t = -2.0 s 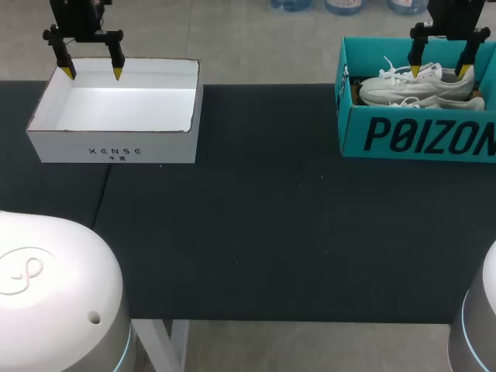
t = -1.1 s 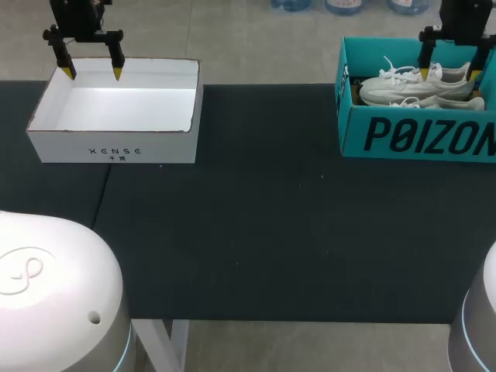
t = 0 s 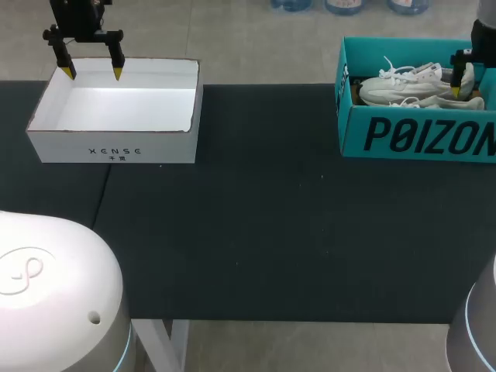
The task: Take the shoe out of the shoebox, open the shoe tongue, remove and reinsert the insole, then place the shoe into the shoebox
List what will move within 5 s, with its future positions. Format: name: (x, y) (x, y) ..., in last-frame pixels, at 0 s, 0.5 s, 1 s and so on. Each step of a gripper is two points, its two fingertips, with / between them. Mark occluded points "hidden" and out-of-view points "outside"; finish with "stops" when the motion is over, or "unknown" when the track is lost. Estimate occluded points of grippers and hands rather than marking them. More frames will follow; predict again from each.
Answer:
white sneaker: (423, 115) (423, 115) (424, 114) (426, 109) (427, 88) (411, 76) (353, 134) (293, 202) (257, 219) (248, 214) (248, 212)
blue insole: hidden hidden hidden hidden hidden (422, 71) hidden (292, 205) (258, 220) (249, 215) (248, 214)
robot's right gripper: (457, 95)/(494, 96) (458, 107)/(494, 108) (459, 121)/(491, 120) (480, 118)/(486, 117) (492, 87)/outside (481, 68)/(486, 68) (425, 131)/(431, 131) (365, 200)/(371, 200) (324, 204)/(329, 204) (310, 203)/(319, 202) (303, 187)/(341, 173)

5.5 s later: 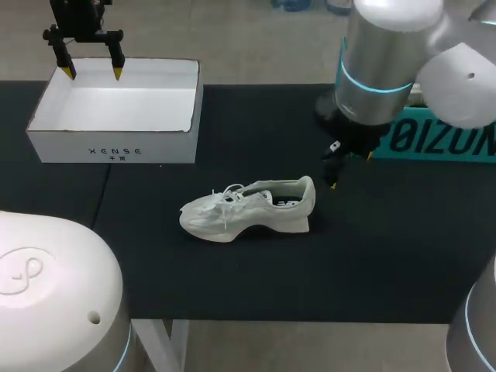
robot's left gripper: (77, 78)/(116, 78) (77, 78)/(116, 78) (77, 78)/(116, 78) (77, 78)/(116, 78) (77, 78)/(116, 78) (77, 78)/(116, 78) (77, 78)/(116, 78) (73, 77)/(113, 76) (123, 106)/(164, 101) (172, 144)/(211, 143) (187, 136)/(226, 136)
robot's right gripper: (332, 186)/(361, 161) (352, 188)/(362, 158) (359, 194)/(348, 161) (340, 214)/(335, 181) (319, 216)/(314, 185) (300, 220)/(299, 190) (297, 225)/(295, 200) stops

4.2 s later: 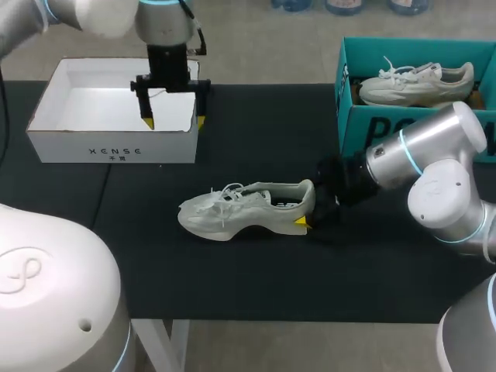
robot's left gripper: (151, 125)/(191, 122) (171, 143)/(211, 142) (204, 136)/(244, 138) (232, 164)/(271, 169) (243, 180)/(280, 189) (235, 188)/(271, 200) (216, 187)/(254, 196) (233, 183)/(248, 184) (223, 188)/(223, 188) (190, 202)/(191, 202) (201, 177)/(230, 180)

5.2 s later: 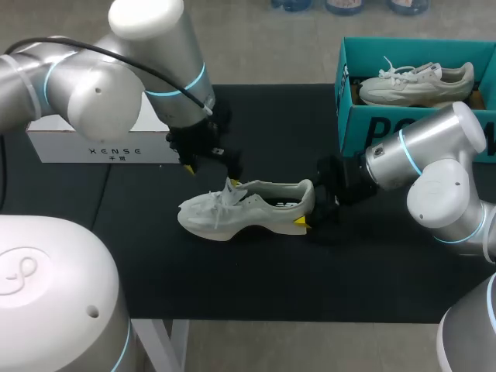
robot's left gripper: (198, 172)/(234, 181) (216, 159)/(238, 178) (257, 153)/(259, 159) (277, 180)/(277, 180) (276, 183)/(276, 183) (279, 202)/(279, 202) (270, 212)/(270, 212) (257, 223)/(257, 223) (255, 214)/(255, 228) (254, 209)/(254, 227) (255, 216)/(255, 216)

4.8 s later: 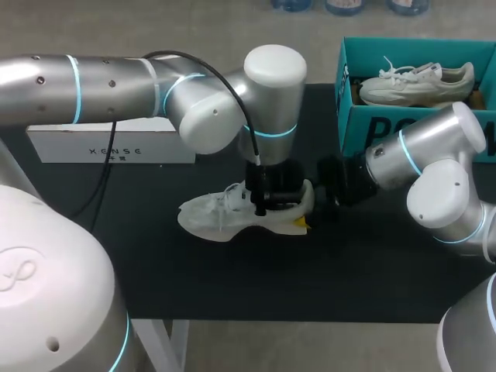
blue insole: (247, 212) (250, 205) (252, 199) (268, 176) (284, 151) (291, 144) (305, 143) (313, 142) (333, 143) (346, 151) (341, 162)
robot's left gripper: (256, 213)/(257, 219) (251, 208)/(251, 208) (252, 191)/(252, 192) (266, 173)/(266, 173) (287, 140)/(287, 140) (292, 132)/(292, 133) (309, 139)/(309, 139) (306, 139)/(306, 140) (326, 134)/(326, 134) (338, 144)/(338, 145) (323, 154)/(323, 154)

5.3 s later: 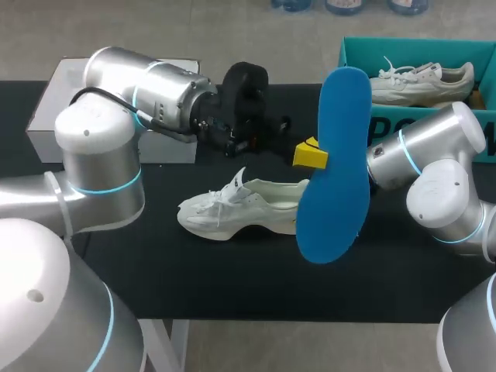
blue insole: (336, 168) (327, 157) (324, 160) stops
robot's left gripper: (326, 159)/(326, 159) (317, 148)/(317, 149) (313, 153)/(313, 153) stops
robot's right gripper: (296, 224)/(295, 199) (296, 224)/(295, 199) (287, 217)/(282, 185) (289, 203)/(282, 173) (299, 196)/(296, 165) (302, 193)/(301, 162) (302, 192)/(300, 161) (300, 189)/(298, 156) (283, 192)/(279, 161) (274, 190)/(272, 171) (275, 181)/(274, 180)

